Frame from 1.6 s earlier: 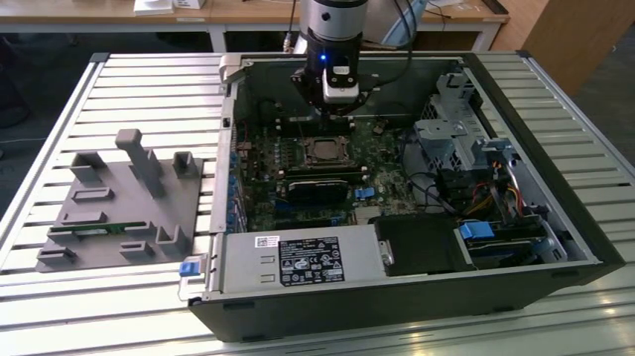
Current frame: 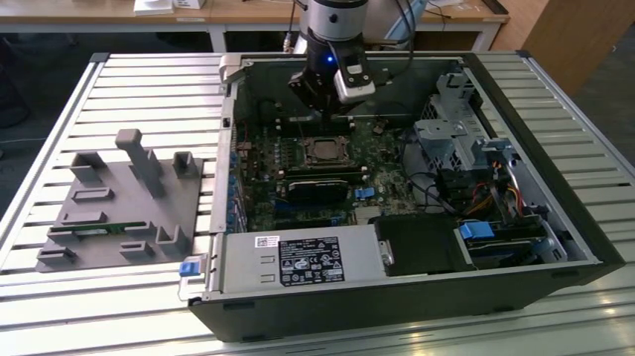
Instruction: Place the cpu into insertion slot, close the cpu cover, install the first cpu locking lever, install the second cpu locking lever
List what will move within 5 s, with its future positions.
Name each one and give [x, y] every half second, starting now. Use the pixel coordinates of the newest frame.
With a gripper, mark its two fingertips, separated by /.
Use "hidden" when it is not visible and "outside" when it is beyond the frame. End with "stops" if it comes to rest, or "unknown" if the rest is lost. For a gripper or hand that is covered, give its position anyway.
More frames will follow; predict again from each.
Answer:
gripper: [325, 133]/[325, 133] [325, 133]/[325, 133] [325, 133]/[325, 133] [325, 133]/[325, 133] [325, 133]/[325, 133] [322, 134]/[322, 134] [320, 134]/[319, 134] [316, 134]/[316, 134] [307, 135]/[307, 135] [300, 135]/[300, 135] [296, 136]/[296, 136]

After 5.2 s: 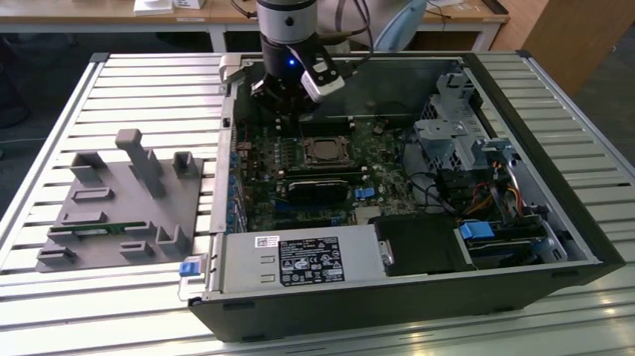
metal cpu locking lever: [300, 126] [300, 126] [300, 126] [300, 126] [300, 126] [300, 126] [302, 125] [310, 127] [319, 131] stops
gripper: [295, 136]/[294, 136] [293, 134]/[292, 134] [292, 130]/[291, 130] [291, 128]/[291, 128] [291, 126]/[291, 126] [294, 125]/[294, 125] [298, 125]/[298, 126] [302, 126]/[302, 126] [305, 126]/[304, 126] stops

